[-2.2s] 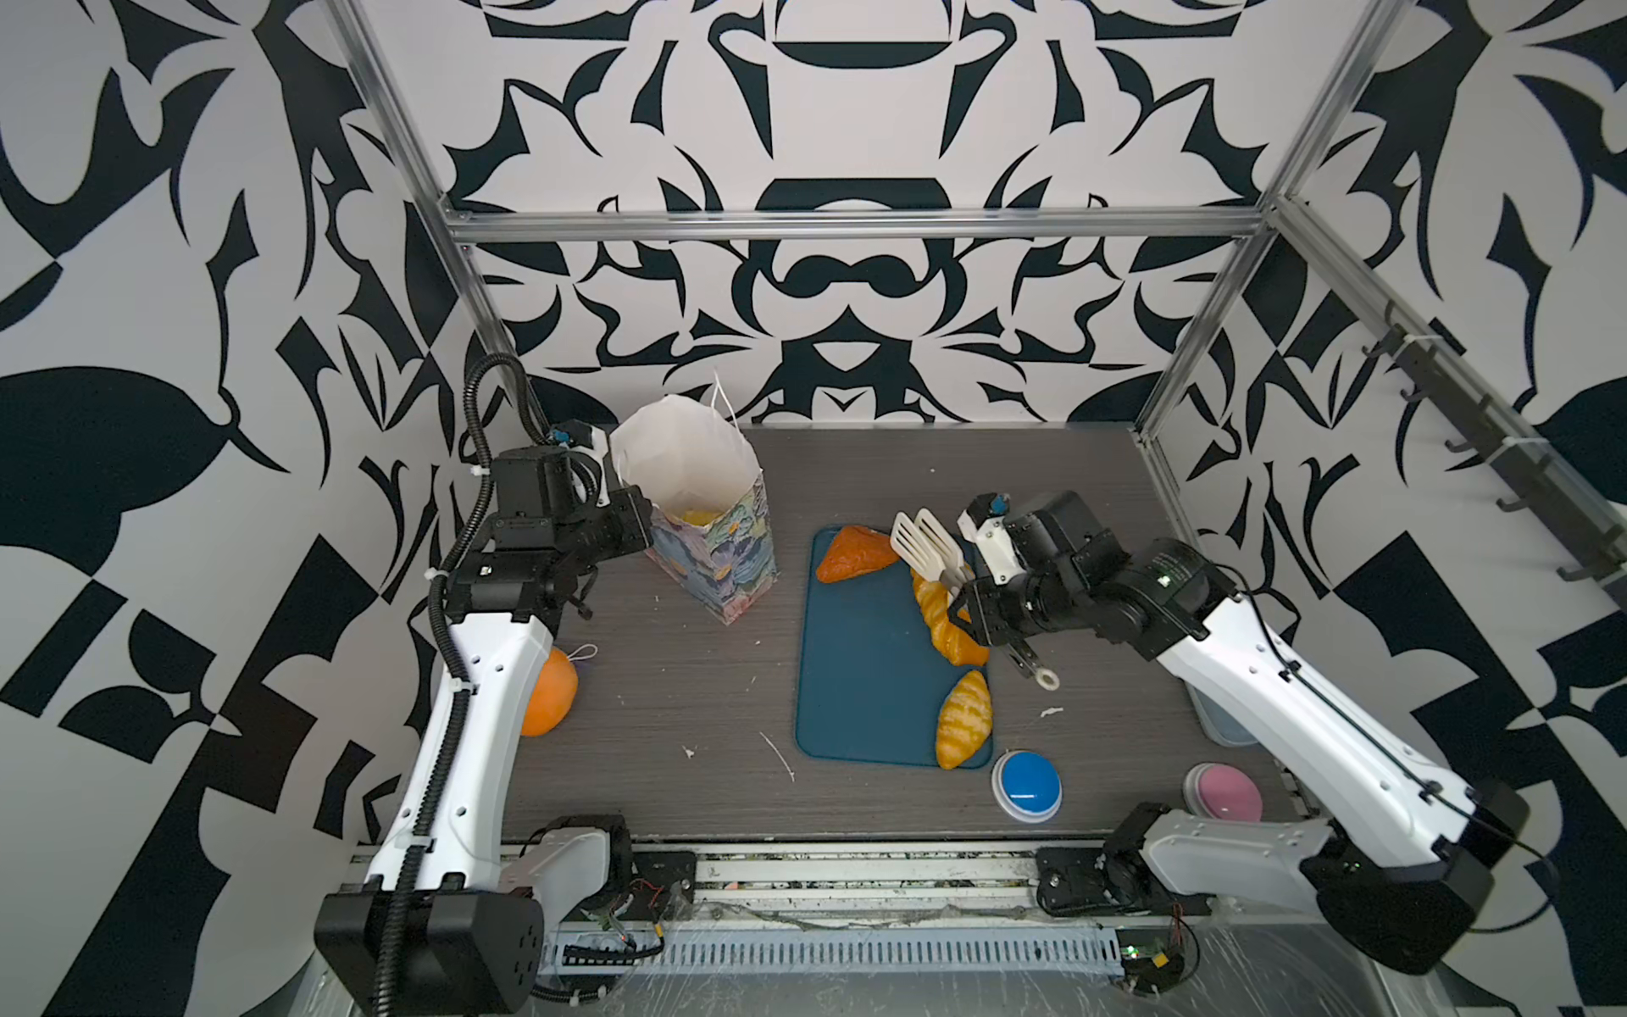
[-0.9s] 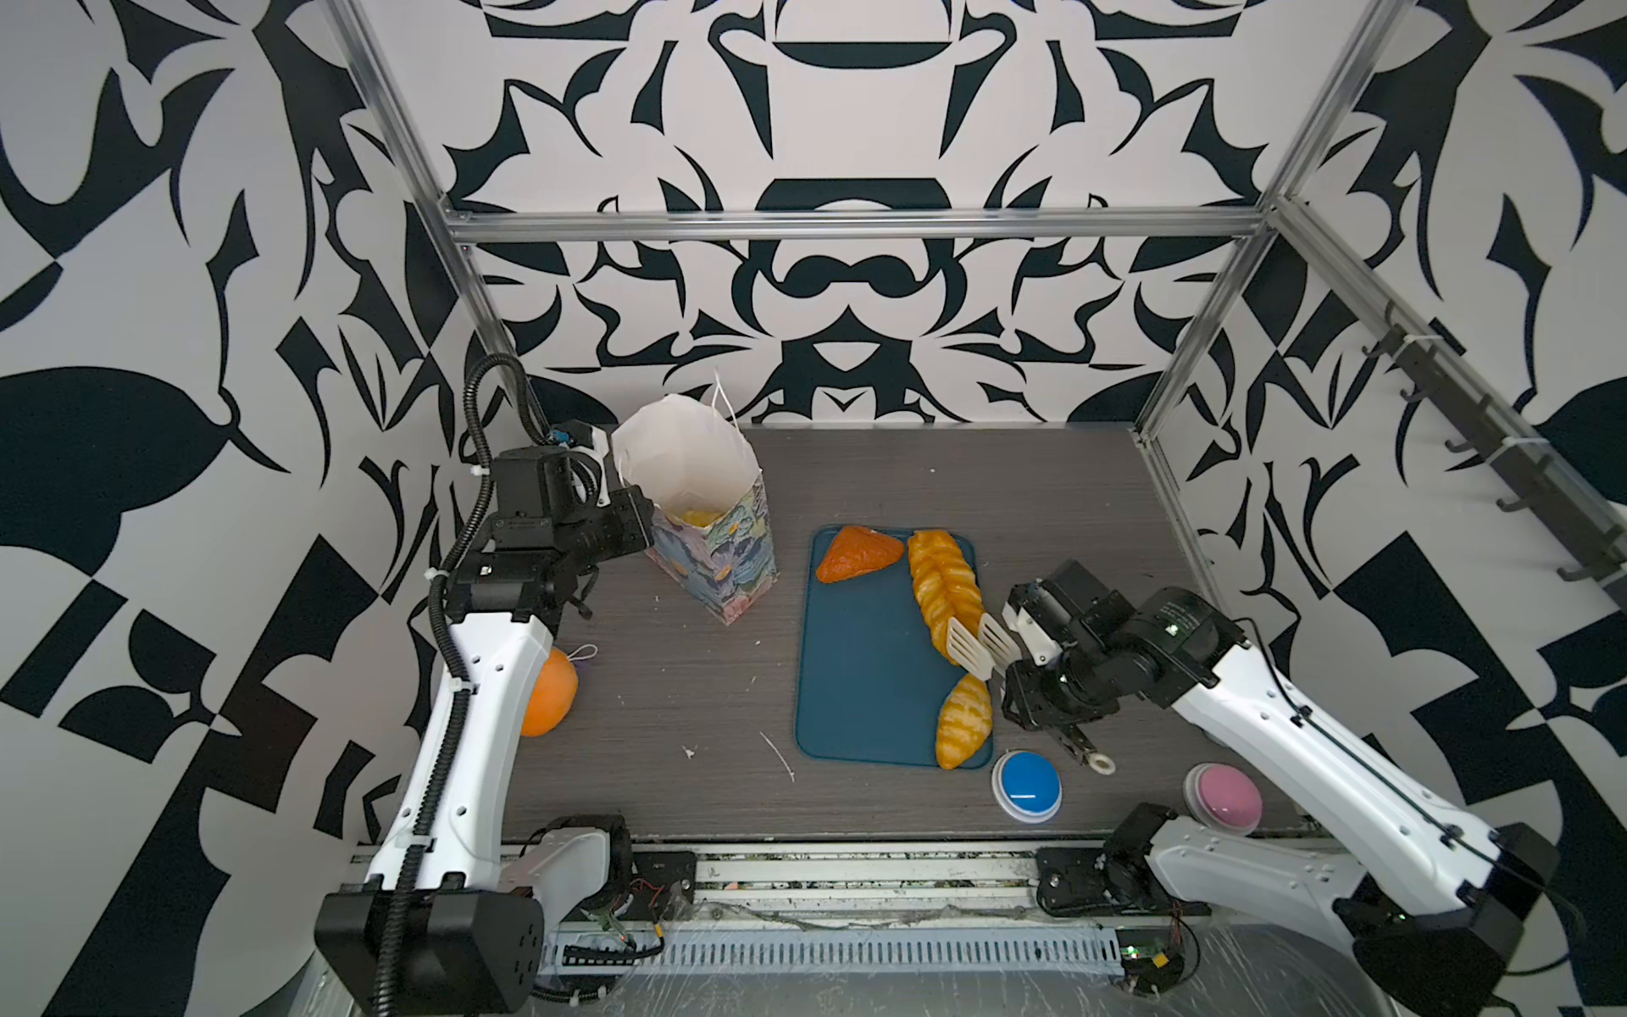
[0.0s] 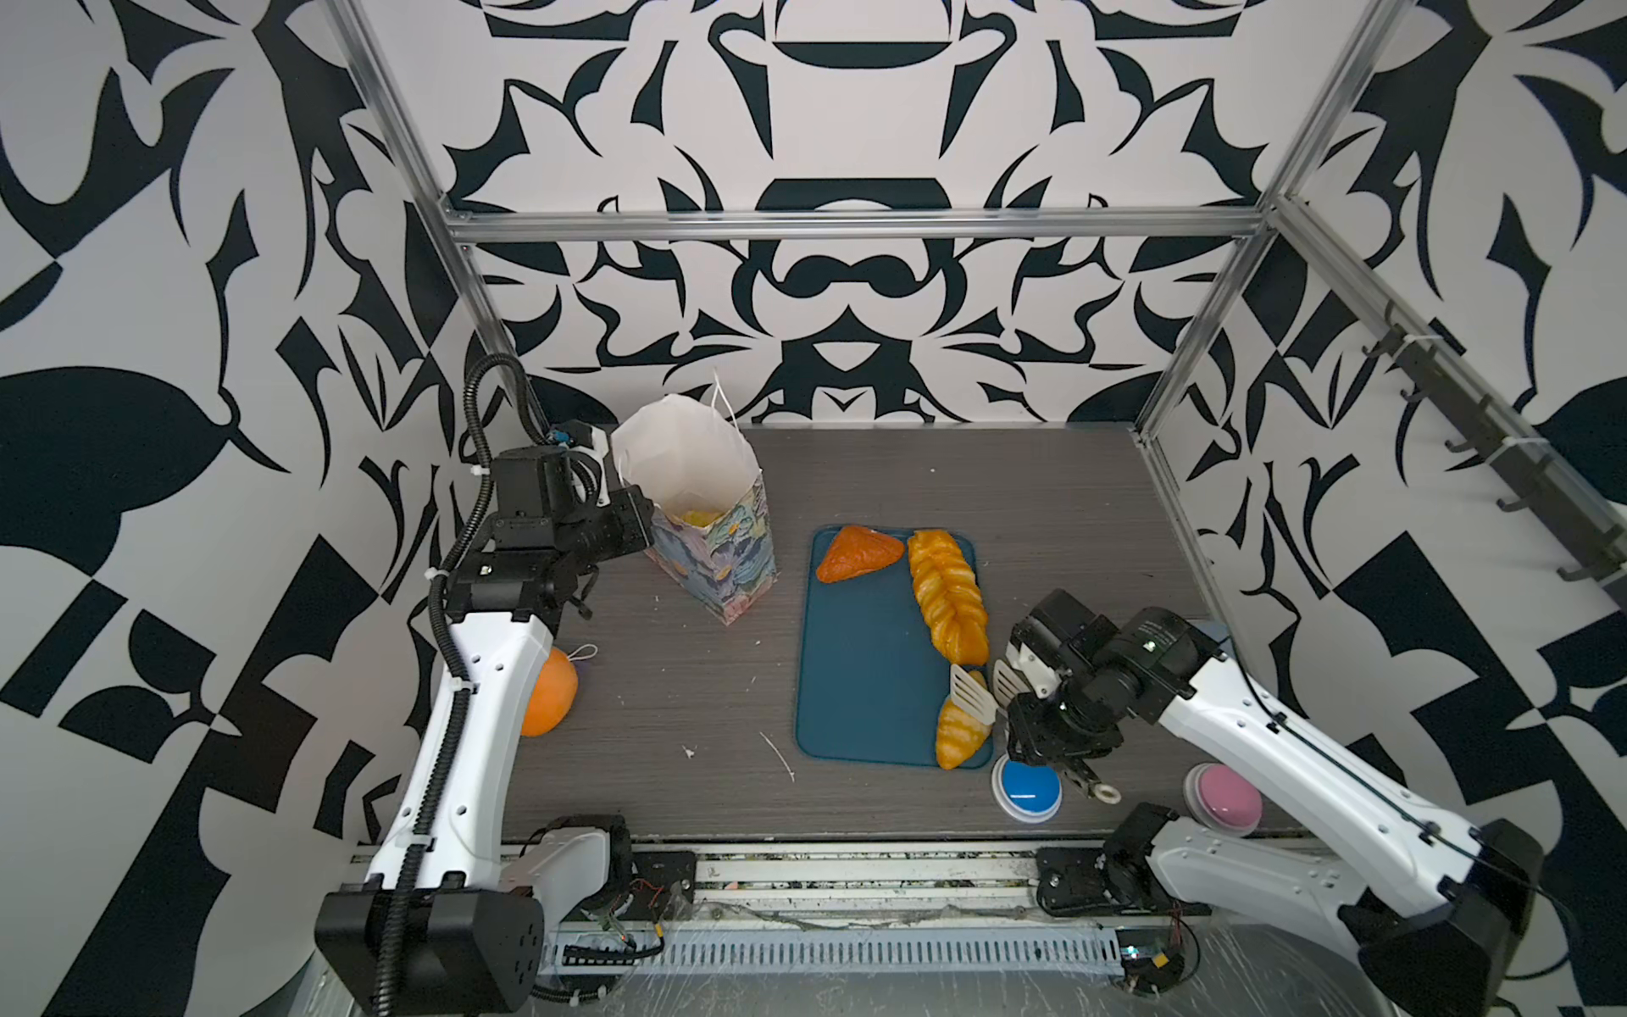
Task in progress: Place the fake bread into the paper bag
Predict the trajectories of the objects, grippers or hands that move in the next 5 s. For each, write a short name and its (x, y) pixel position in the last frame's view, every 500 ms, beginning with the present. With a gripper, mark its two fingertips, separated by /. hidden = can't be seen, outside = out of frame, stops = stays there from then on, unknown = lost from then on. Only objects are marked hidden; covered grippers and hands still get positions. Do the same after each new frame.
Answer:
small striped oval bread roll: (964, 720) (964, 720) (964, 720) (961, 718) (956, 714) (954, 713) (949, 710) (933, 714) stops
white slotted tongs: (1022, 720) (1022, 724) (1021, 727) (1015, 728) (1007, 730) (1010, 731) (1009, 723) (1001, 717) (996, 716) stops
robot's right gripper: (1011, 755)/(1047, 751) (1010, 765)/(1045, 761) (1009, 765)/(1044, 761) (1006, 768)/(1041, 765) (997, 765)/(1031, 762) (1002, 764)/(1023, 761) (1000, 752)/(1016, 751) (992, 746)/(1007, 744) (983, 746)/(1006, 742) (983, 751)/(1013, 746) (975, 763)/(1008, 757)

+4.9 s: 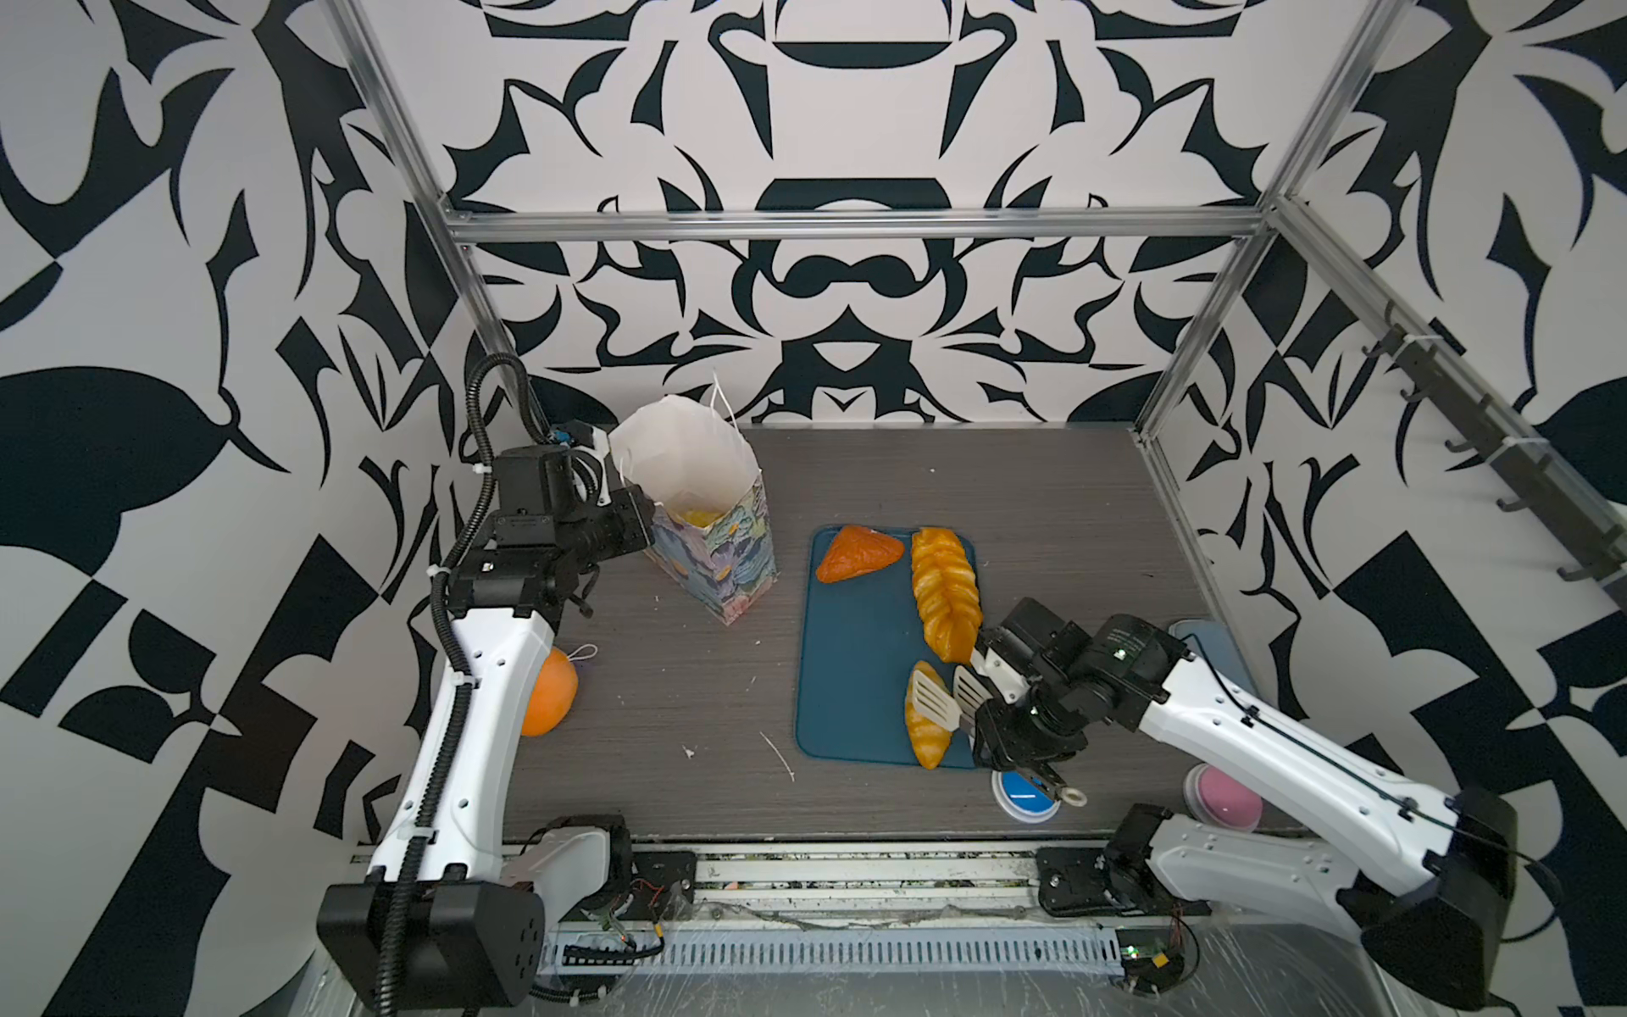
small striped oval bread roll: (930, 714) (930, 714) (929, 714) (926, 712) (916, 703) (897, 681) (871, 629) (835, 563) (800, 496) (745, 455) (707, 455)
white slotted tongs: (989, 722) (989, 727) (983, 727) (974, 726) (961, 716) (945, 689) (922, 642) (893, 583) (865, 523) (816, 483) (773, 483)
robot's right gripper: (976, 761)/(1009, 756) (976, 767)/(1010, 761) (971, 768)/(1006, 762) (964, 768)/(999, 762) (959, 763)/(990, 757) (942, 726)/(965, 720) (917, 676)/(940, 669) (883, 611)/(904, 603) (858, 558)/(880, 550) (812, 523)/(833, 514) (774, 517)/(795, 507)

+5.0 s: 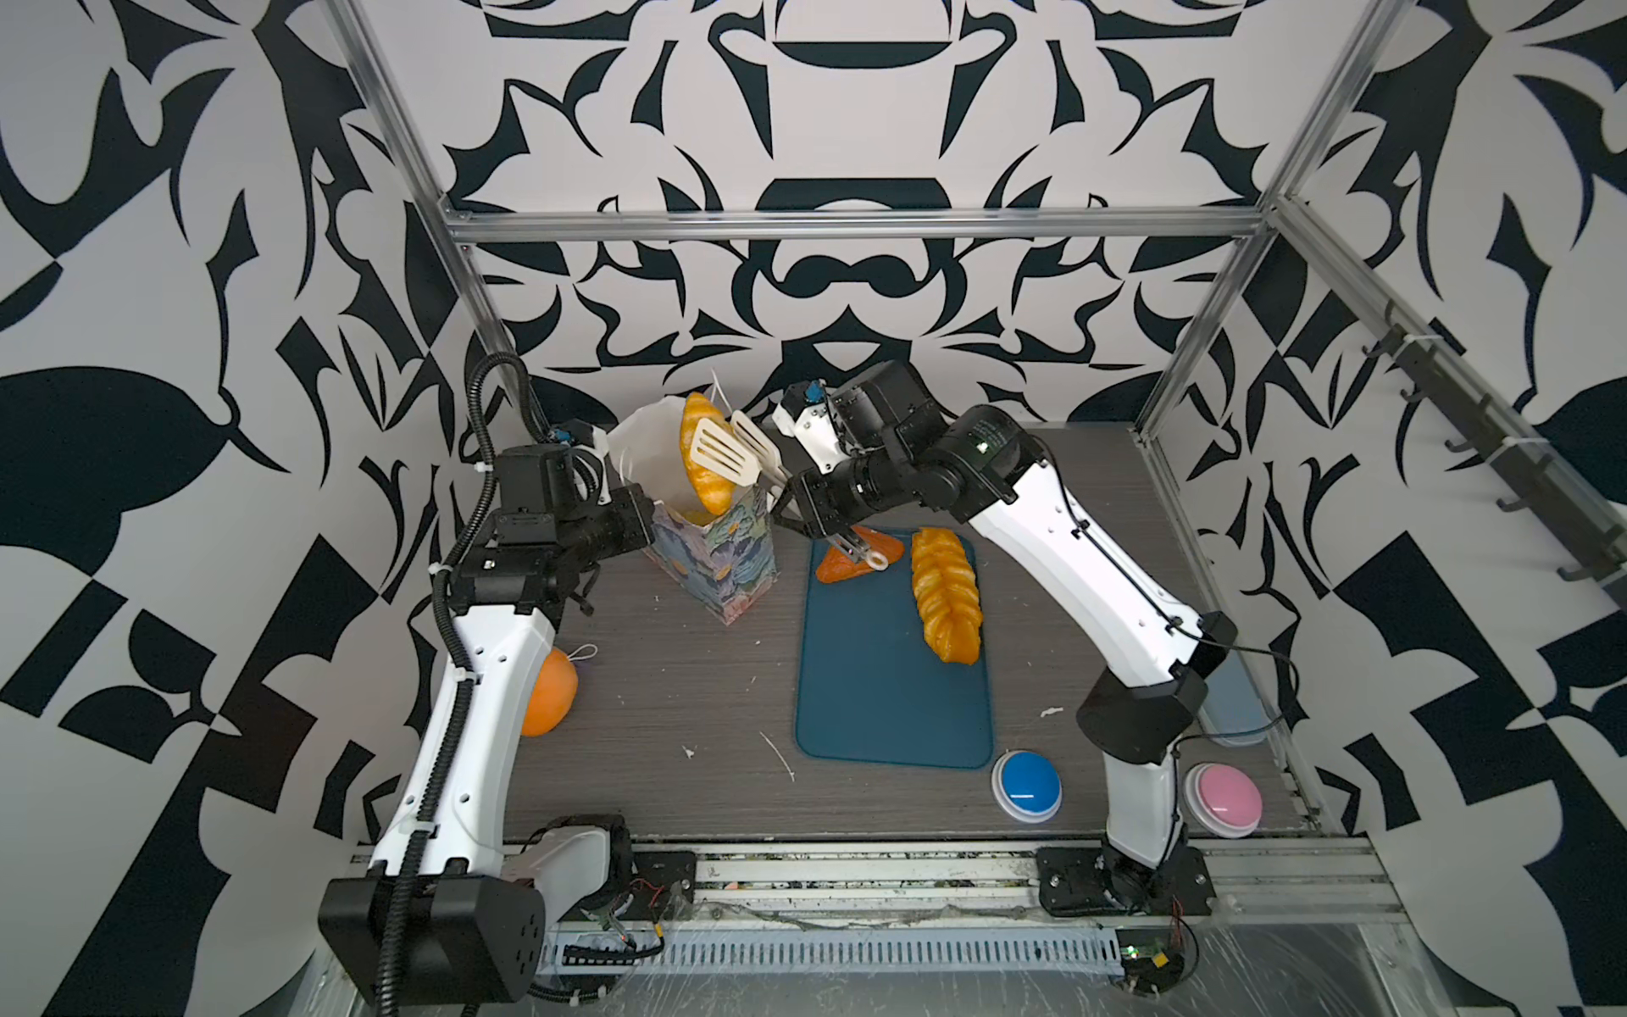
small striped oval bread roll: (707, 455) (694, 460) (709, 453) (707, 453) (702, 459) (706, 460) (704, 469) (684, 504) stops
white slotted tongs: (773, 483) (755, 481) (758, 470) (758, 481) (756, 481) (760, 476) (763, 470) (770, 467) (799, 457) (868, 456) (905, 476)
robot's right gripper: (774, 517)/(795, 507) (756, 513)/(777, 506) (761, 509)/(781, 503) (755, 518)/(776, 513) (753, 517)/(776, 510) (756, 510)/(783, 503) (757, 512)/(786, 504) (757, 511)/(785, 503) (790, 497)/(818, 487) (864, 486)/(893, 480) (894, 506)/(922, 504)

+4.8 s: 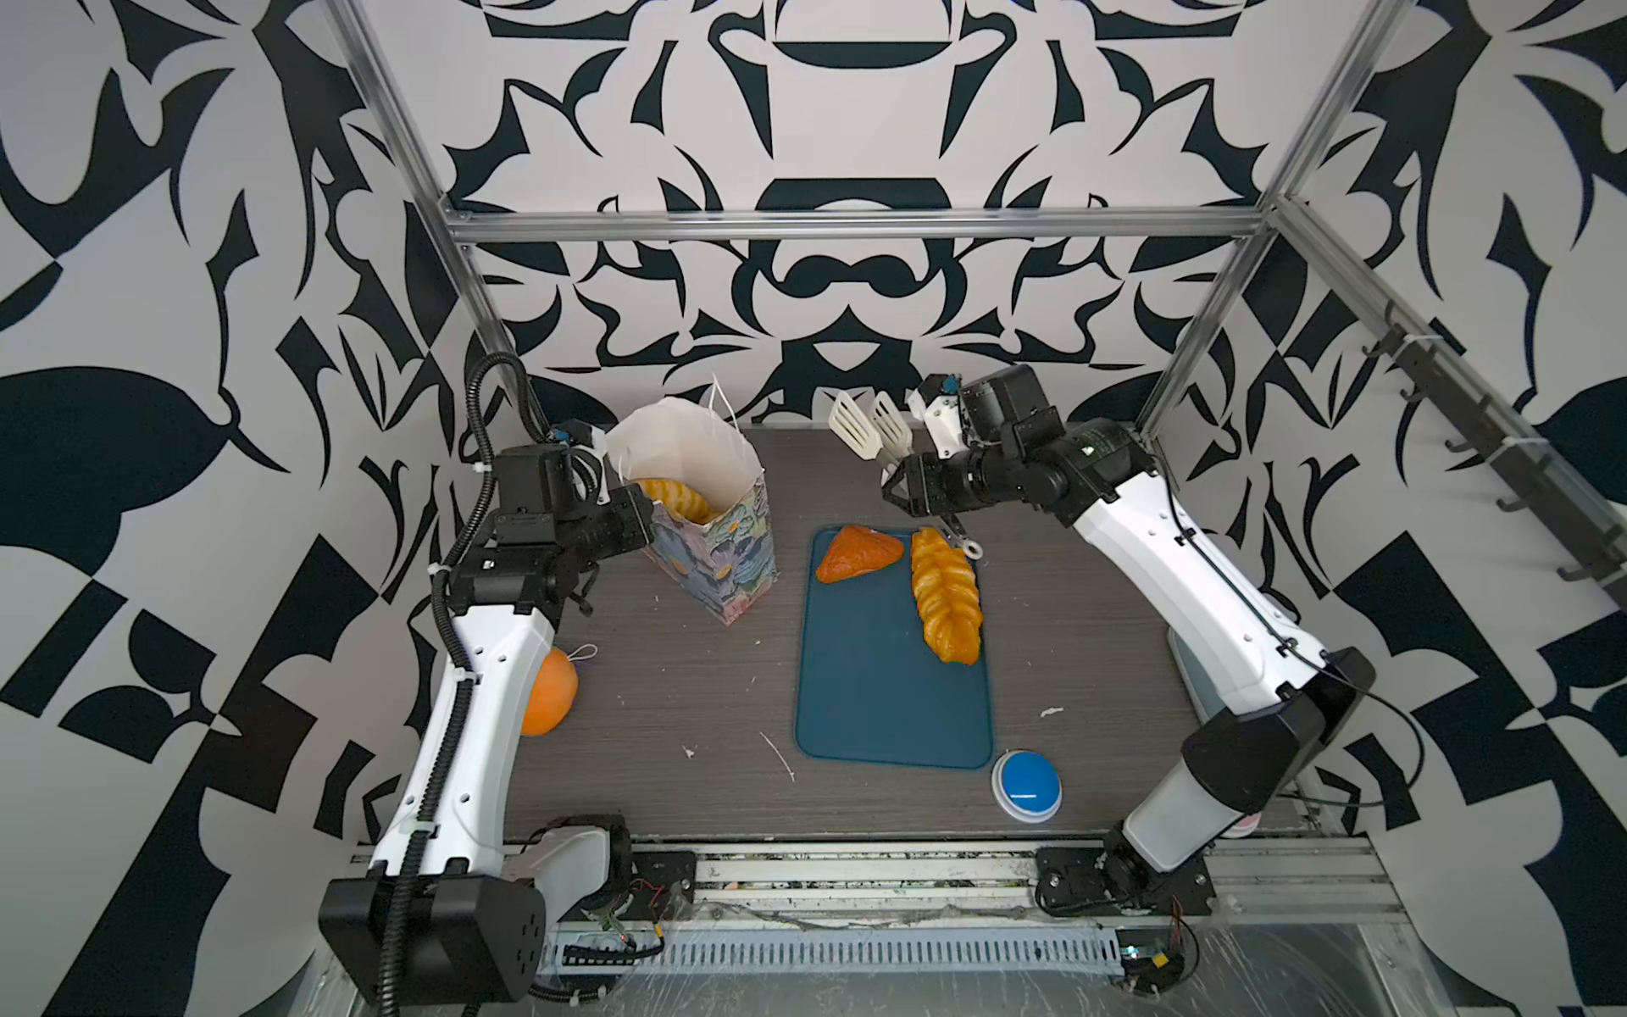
white slotted tongs: (897, 463) (913, 491) (901, 507) (881, 527) (875, 531) (872, 538) stops
robot's right gripper: (884, 493)/(912, 489) (897, 519)/(926, 517) (889, 538)/(916, 538) (871, 557)/(897, 555) (865, 561)/(890, 557) (863, 567)/(887, 562) (865, 571)/(888, 566) stops

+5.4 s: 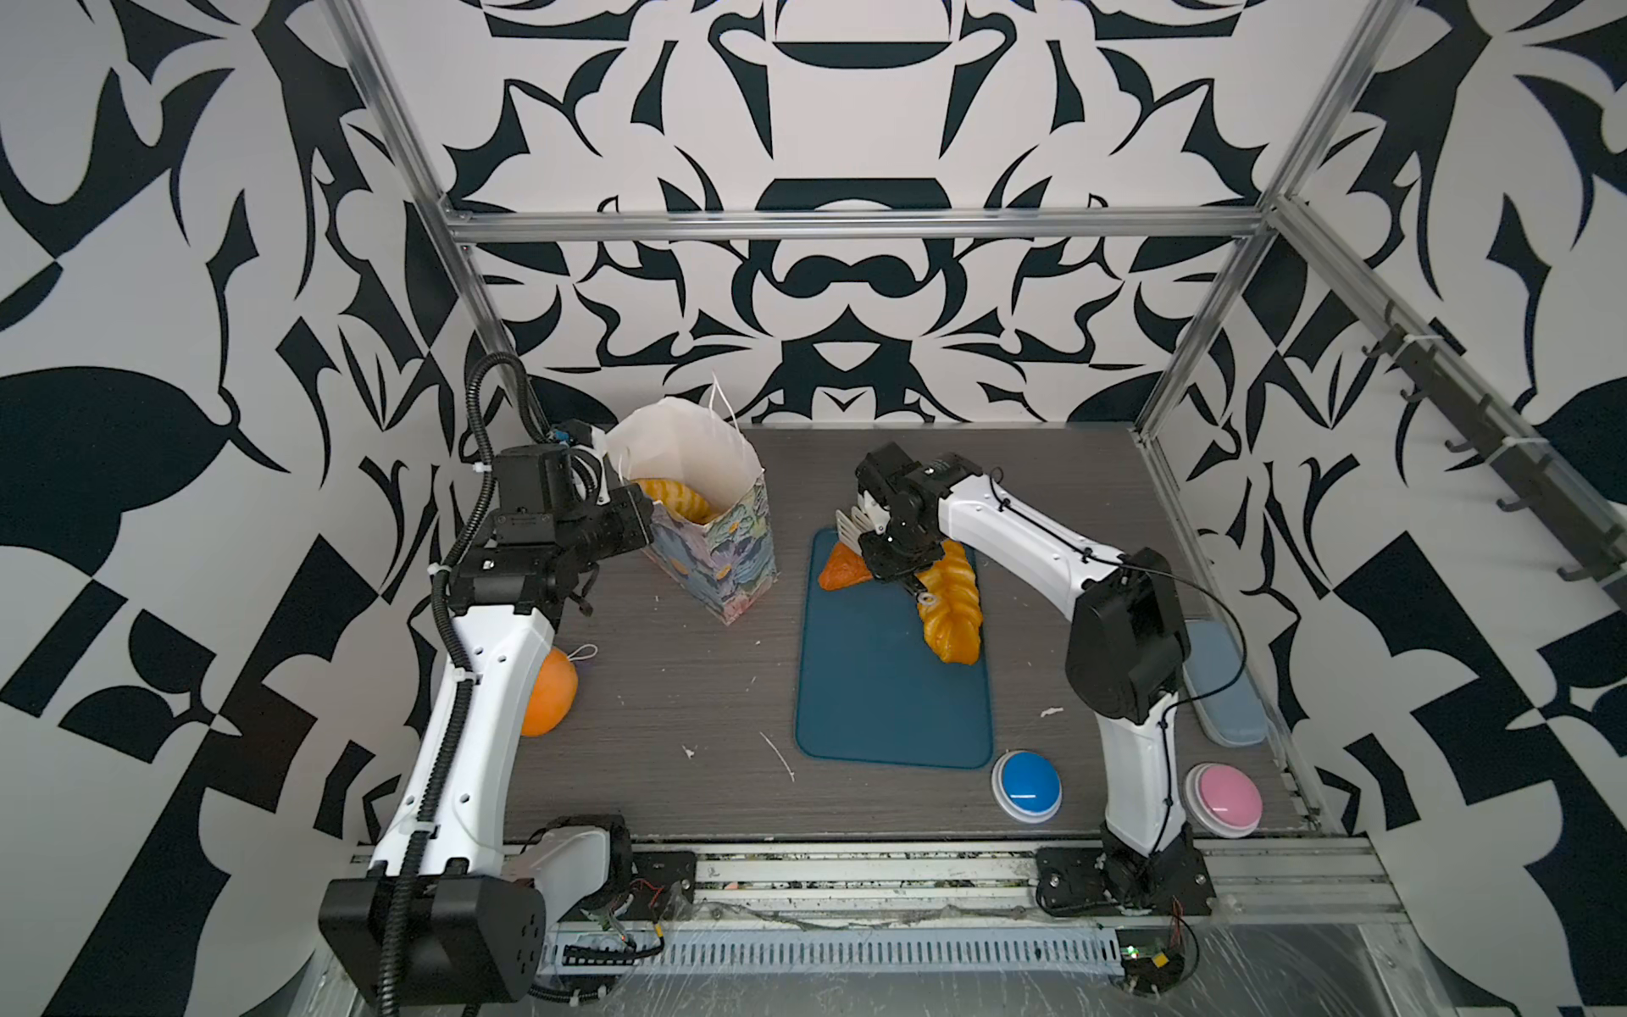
orange triangular pastry: (857, 562) (857, 562) (853, 546) (852, 535) (825, 497) (780, 458) (744, 444) (702, 447) (695, 452) (699, 463) (709, 506)
white slotted tongs: (880, 547) (880, 547) (886, 534) (891, 527) (874, 500) (841, 467) (811, 456) (770, 457) (759, 455) (758, 460) (750, 465)
robot's right gripper: (876, 577)/(894, 571) (880, 576)/(892, 572) (886, 562)/(897, 559) (892, 557)/(904, 552) (879, 533)/(893, 527) (839, 491)/(854, 484) (811, 486)/(825, 478) (763, 488)/(777, 481) (754, 488)/(767, 482) (754, 491)/(766, 485) (743, 497)/(765, 489)

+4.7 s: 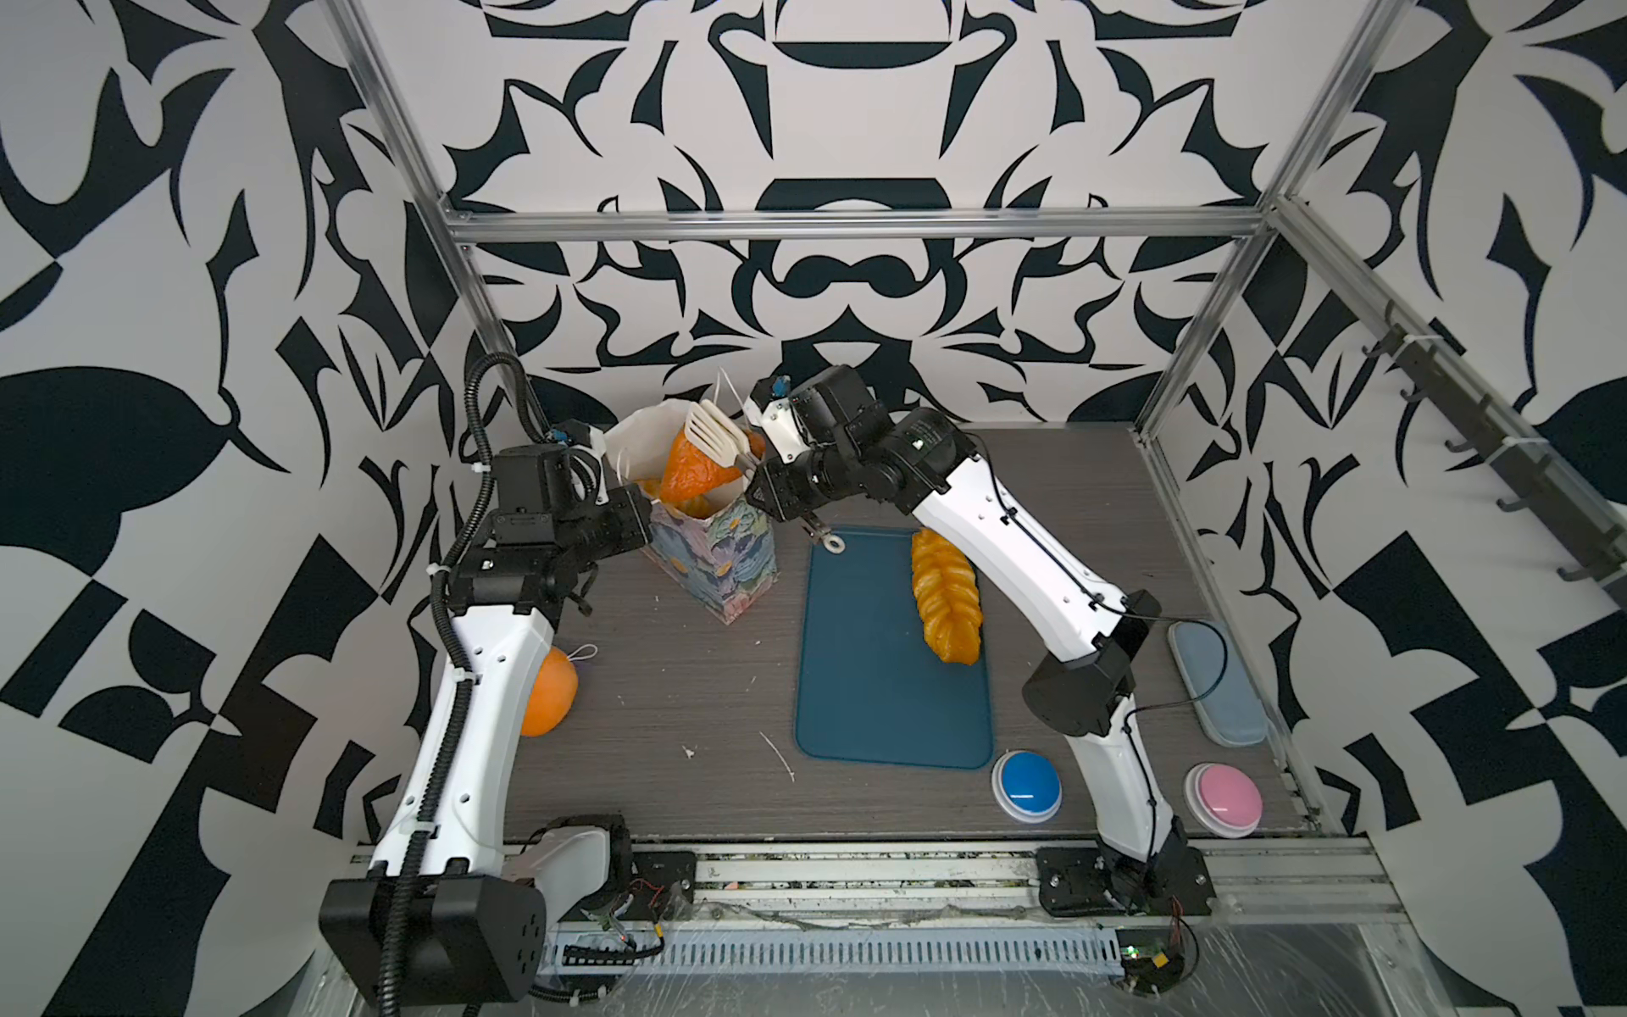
orange triangular pastry: (697, 470) (709, 506) stops
white slotted tongs: (755, 465) (758, 460) (795, 459) (866, 473) (939, 509) (982, 547) (1002, 574) (1004, 591) (1000, 601) stops
robot's right gripper: (748, 496)/(764, 489) (744, 497)/(765, 489) (788, 485)/(812, 475) (855, 510)/(880, 500) (931, 539)/(957, 533) (976, 574)/(1002, 572) (992, 605)/(1016, 607) (990, 618)/(1016, 621) (986, 626)/(1012, 630) stops

